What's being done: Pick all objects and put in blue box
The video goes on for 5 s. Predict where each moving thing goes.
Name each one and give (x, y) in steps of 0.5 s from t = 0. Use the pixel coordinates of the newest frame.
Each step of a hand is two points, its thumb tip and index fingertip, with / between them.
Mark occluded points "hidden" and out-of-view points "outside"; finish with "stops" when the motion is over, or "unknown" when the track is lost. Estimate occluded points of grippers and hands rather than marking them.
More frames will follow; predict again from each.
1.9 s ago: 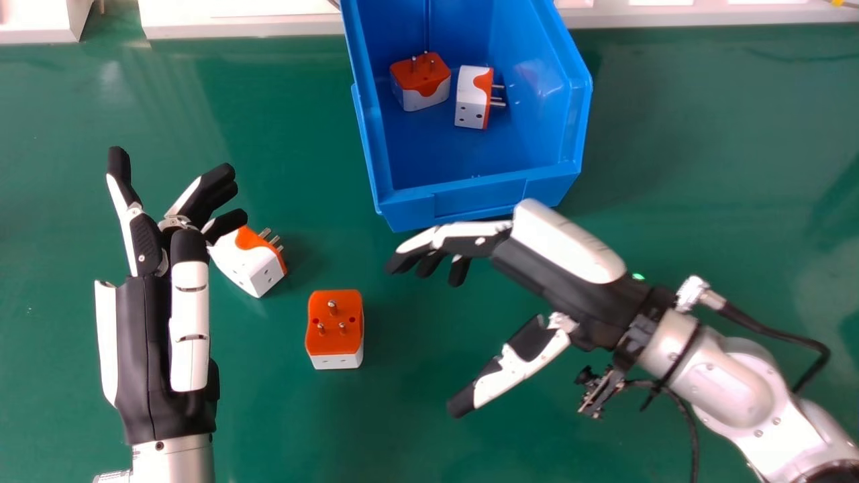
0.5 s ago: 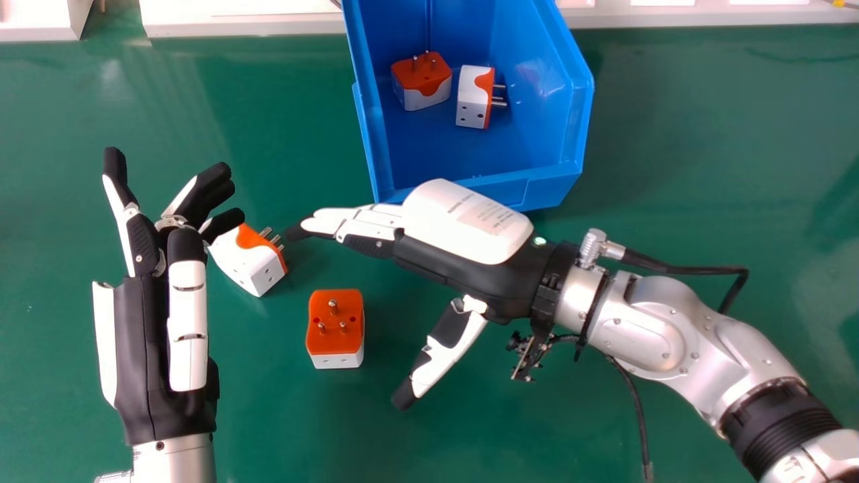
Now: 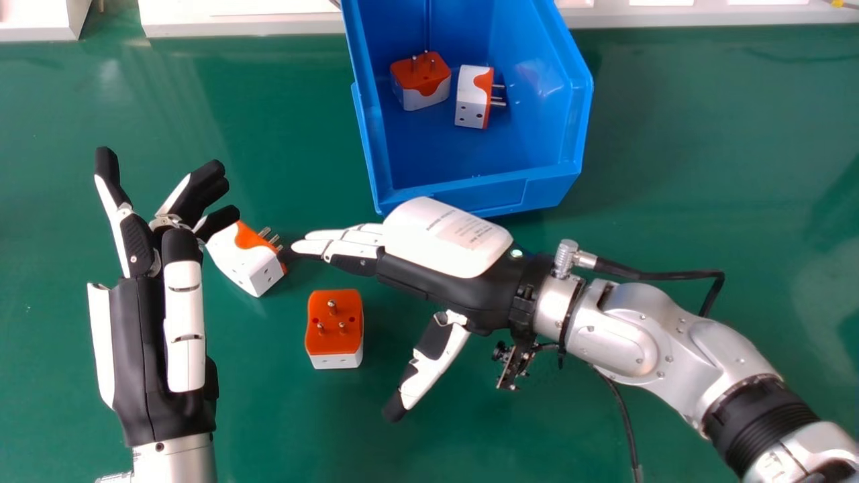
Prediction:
right robot hand: (389, 413)/(290, 252) (389, 400)/(281, 254) (380, 397)/(270, 258) (374, 397)/(263, 261) (373, 396)/(265, 265) (373, 396)/(268, 270) (373, 396)/(271, 275) (370, 397)/(266, 276) (369, 395)/(261, 280) (367, 394)/(255, 284) (362, 385)/(304, 316)

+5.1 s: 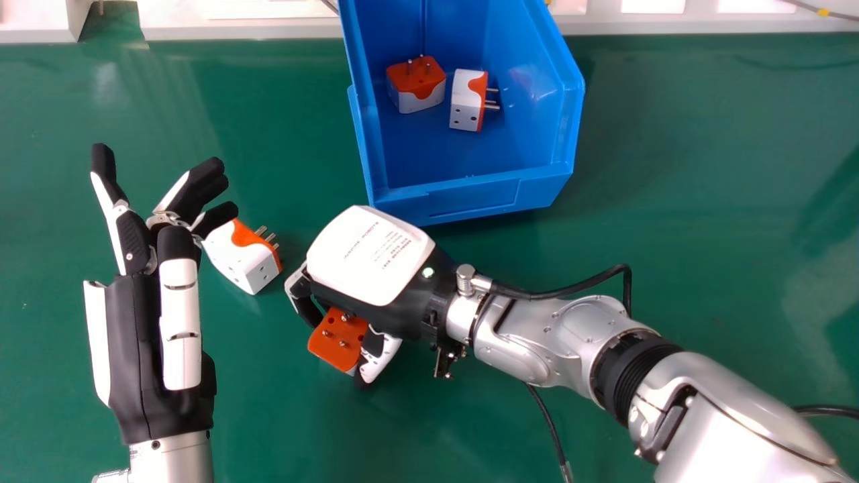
orange and white plug adapter: (341, 339) (343, 334) (366, 298) (389, 243) (413, 169) (432, 97) (434, 49) (444, 74) (456, 85) (459, 83) (465, 107)
right robot hand: (361, 382)/(317, 323) (362, 378)/(318, 319) (378, 343)/(335, 280) (389, 291)/(355, 216) (411, 219)/(384, 137) (428, 147)/(409, 60) (428, 95)/(417, 10) (439, 114)/(431, 38) (452, 123)/(444, 52) (456, 121)/(447, 51) (459, 140)/(454, 74)

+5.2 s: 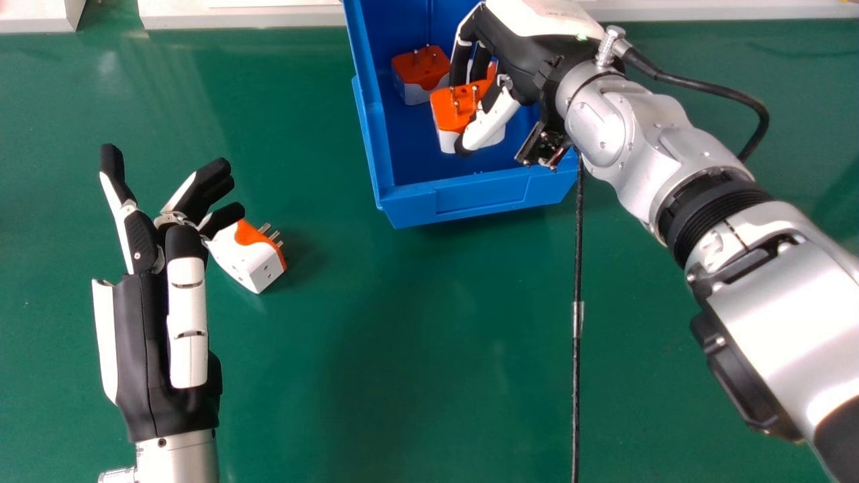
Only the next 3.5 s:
orange and white plug adapter: (467, 117) (441, 112) (429, 110) (431, 144) (433, 174) (436, 186) (442, 188) (446, 189)
orange and white plug adapter: (420, 81) (420, 81) (420, 81) (443, 102) (470, 141) (488, 175) (496, 179) (498, 180)
orange and white plug adapter: (478, 89) (474, 82) (472, 79) (495, 124) (519, 168) (530, 189) (536, 198) (540, 200)
blue plastic bin: (464, 97) (464, 97) (464, 97) (479, 109) (495, 124) (505, 135) (514, 143) (517, 145)
left robot hand: (183, 229)/(110, 148) (183, 229)/(110, 148) (187, 229)/(114, 148) (176, 229)/(100, 150) (167, 229)/(88, 152) stops
right robot hand: (460, 148)/(456, 83) (441, 153)/(448, 28) (419, 145)/(422, 2) (408, 248)/(416, 116) (409, 324)/(425, 200) (412, 328)/(433, 210) (409, 330)/(441, 213) (397, 327)/(443, 211)

